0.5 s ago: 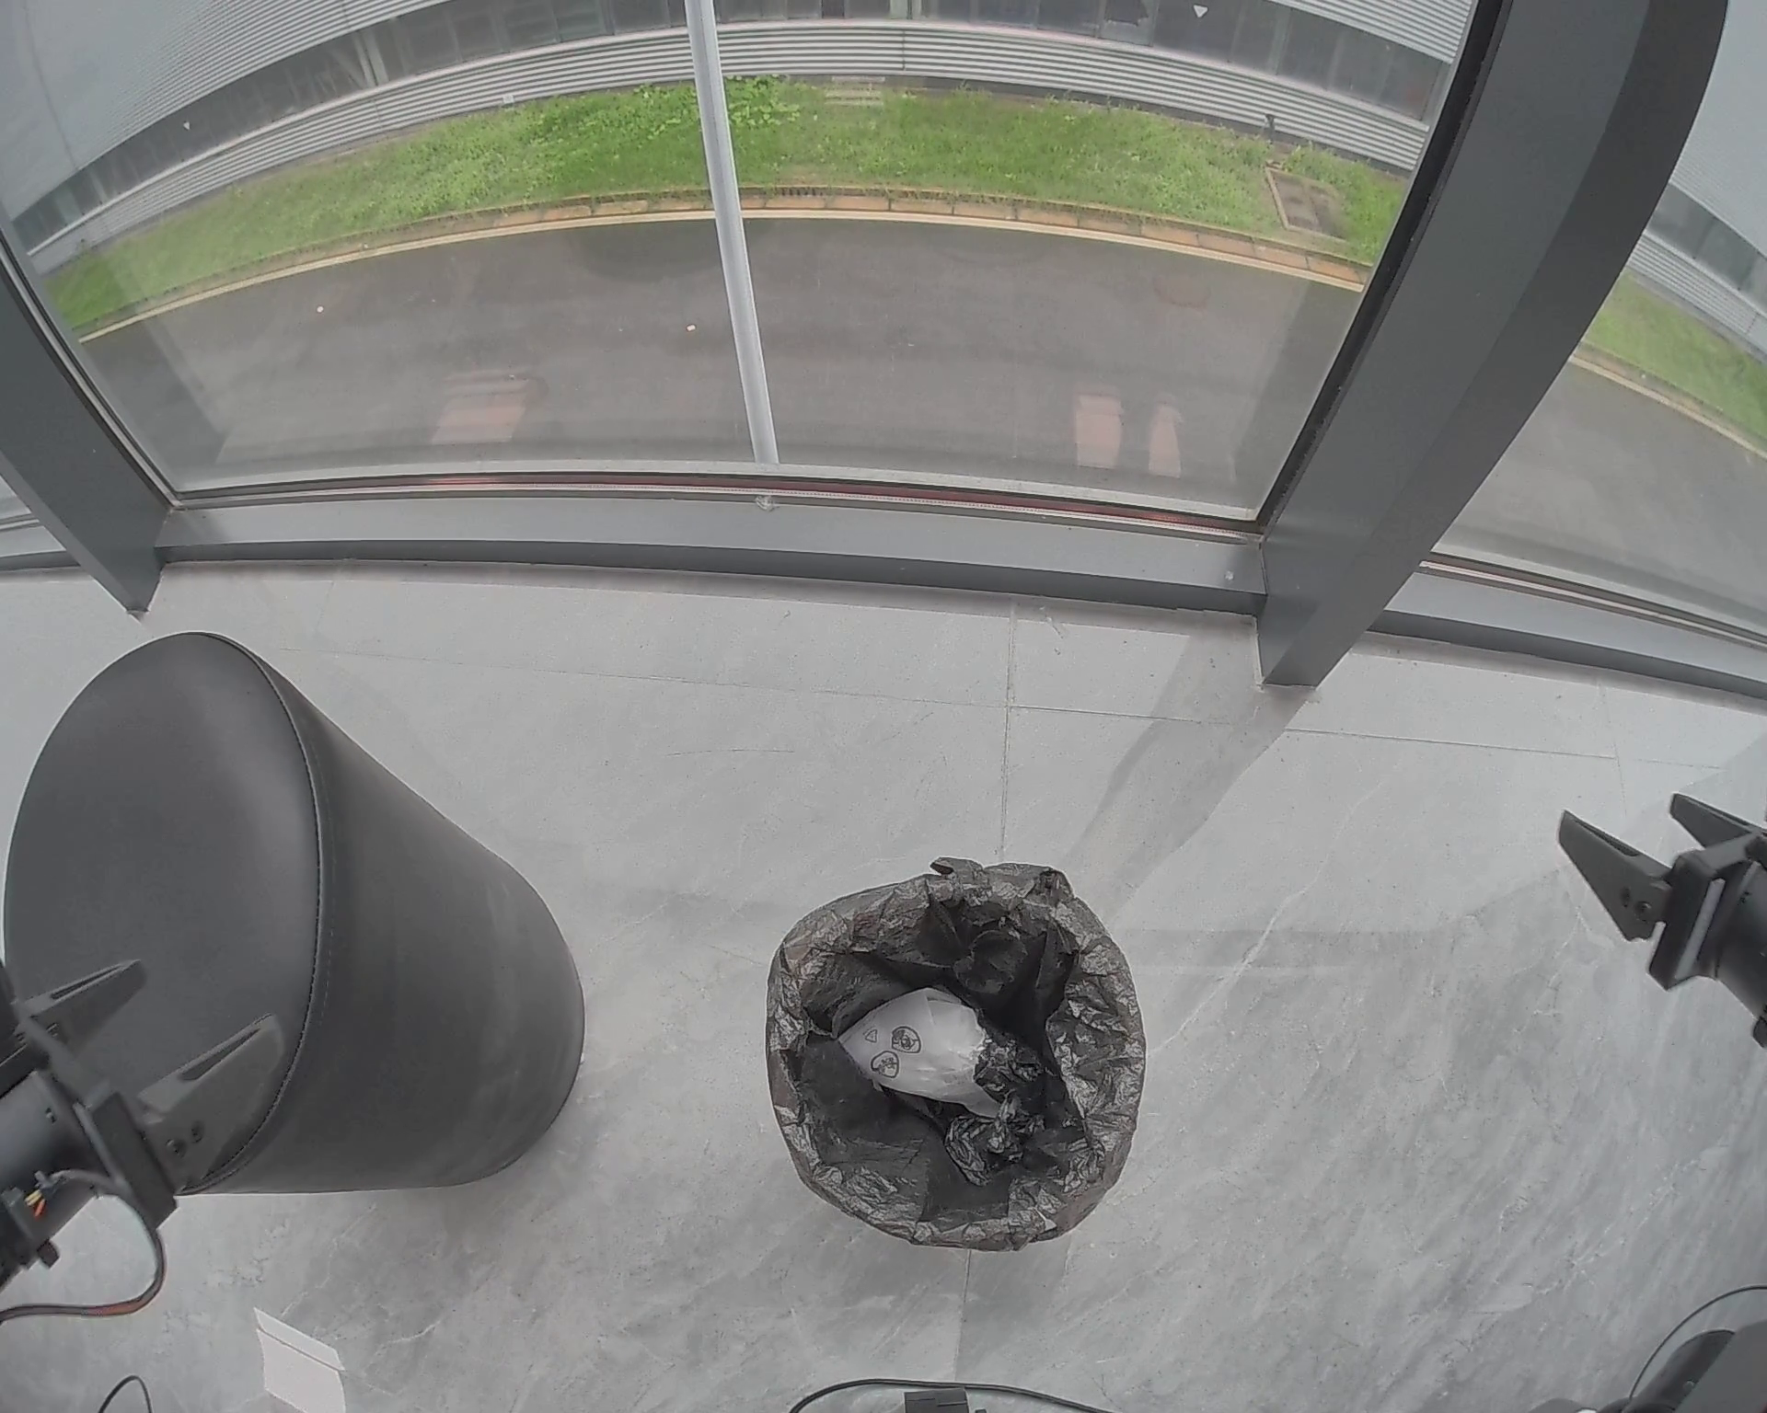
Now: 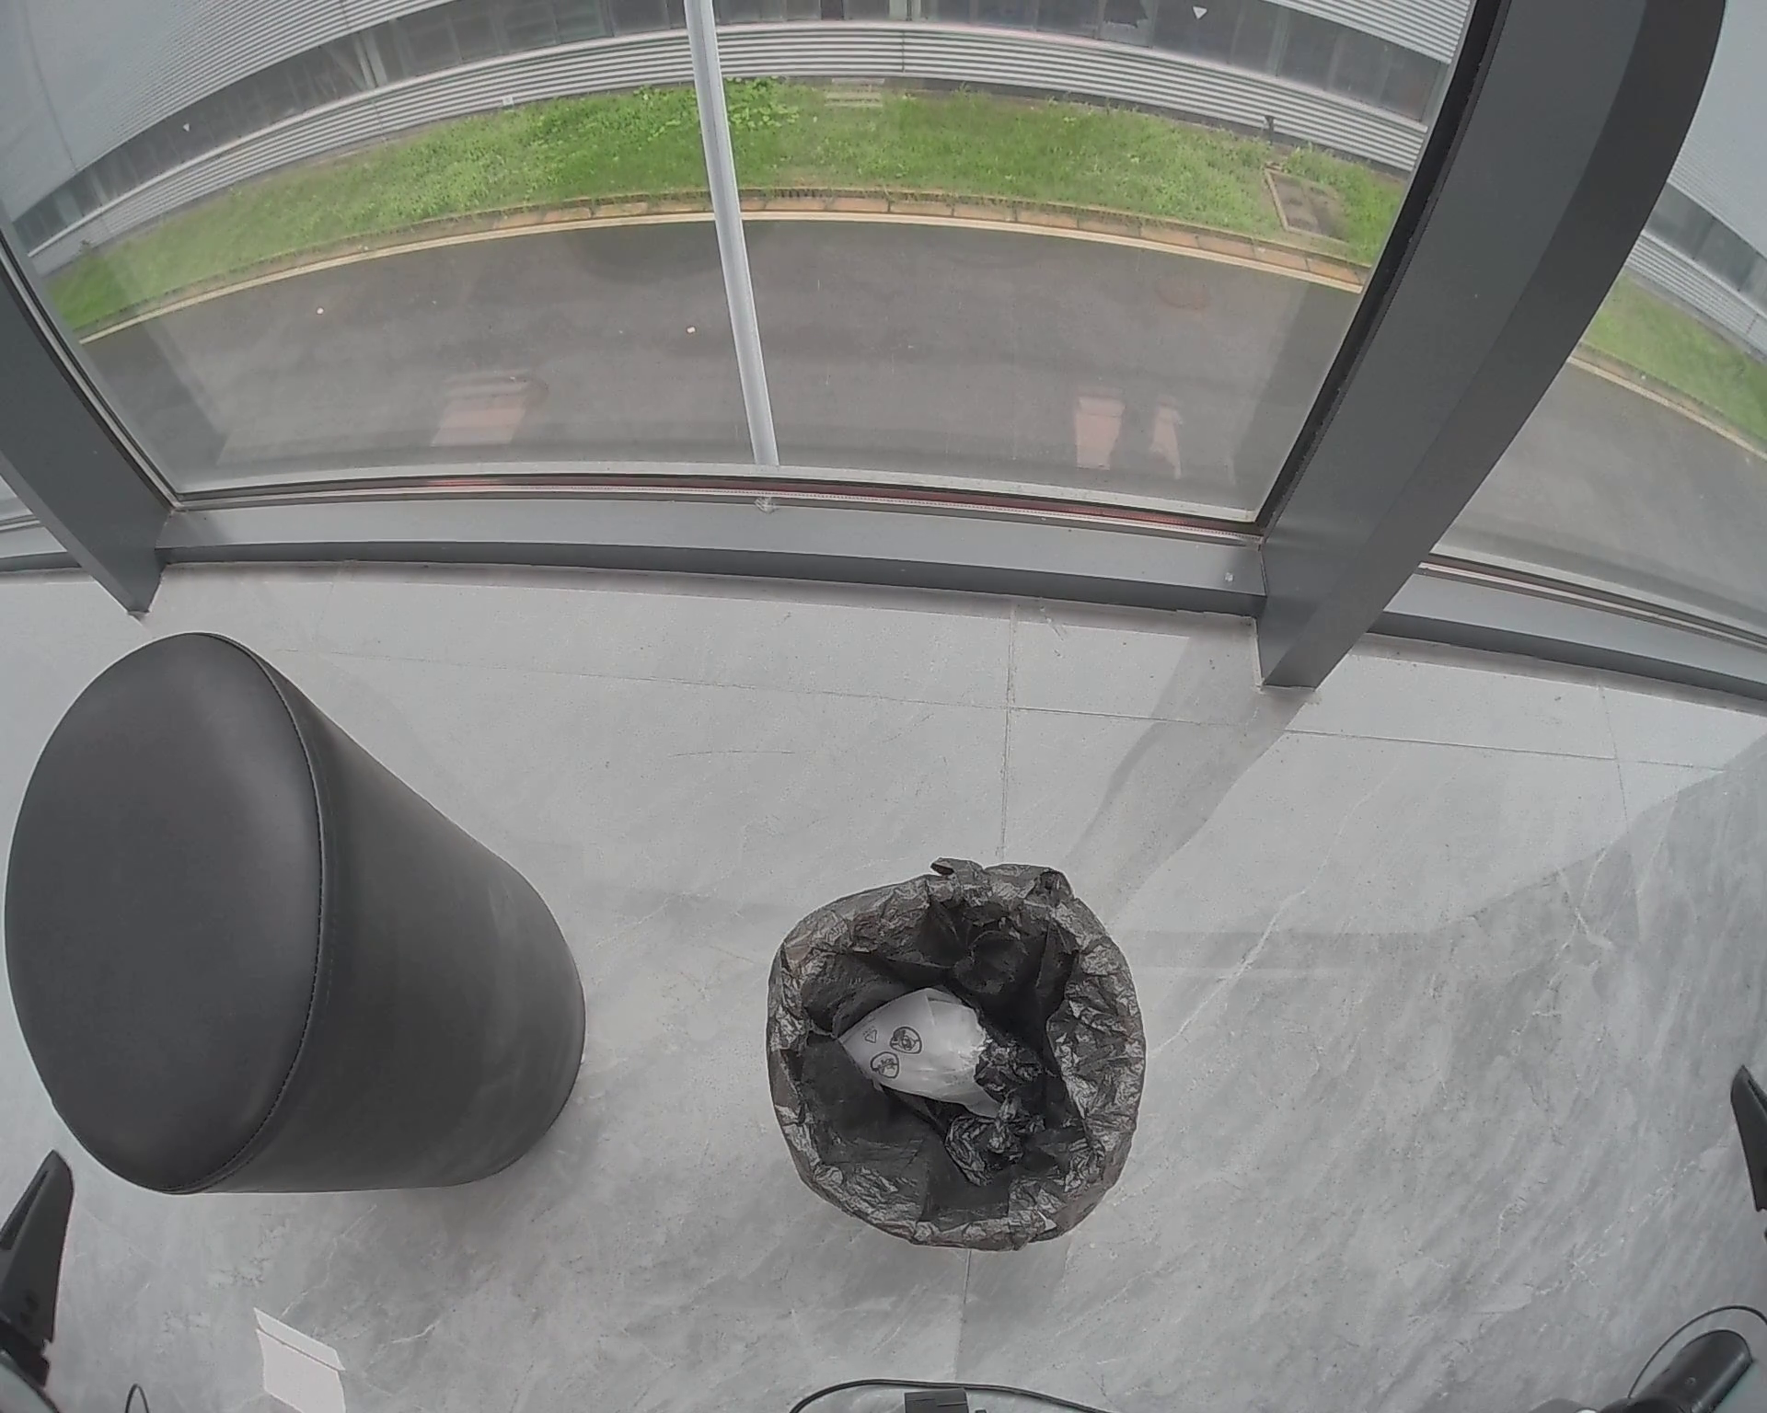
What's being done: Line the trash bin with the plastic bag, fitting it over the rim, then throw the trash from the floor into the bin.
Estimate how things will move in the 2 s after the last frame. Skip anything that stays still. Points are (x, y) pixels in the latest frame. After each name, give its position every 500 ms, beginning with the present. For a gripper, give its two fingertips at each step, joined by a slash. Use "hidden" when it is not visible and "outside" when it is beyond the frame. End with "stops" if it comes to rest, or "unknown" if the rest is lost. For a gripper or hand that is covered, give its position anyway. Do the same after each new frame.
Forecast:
robot's left gripper: outside/(71, 1160) outside/(32, 1216) outside/(88, 1239) (51, 1167)/(176, 1242) (64, 1193)/(184, 1245)
robot's right gripper: (1744, 1068)/outside (1762, 1119)/outside (1717, 1133)/outside (1712, 1138)/outside (1705, 1145)/outside

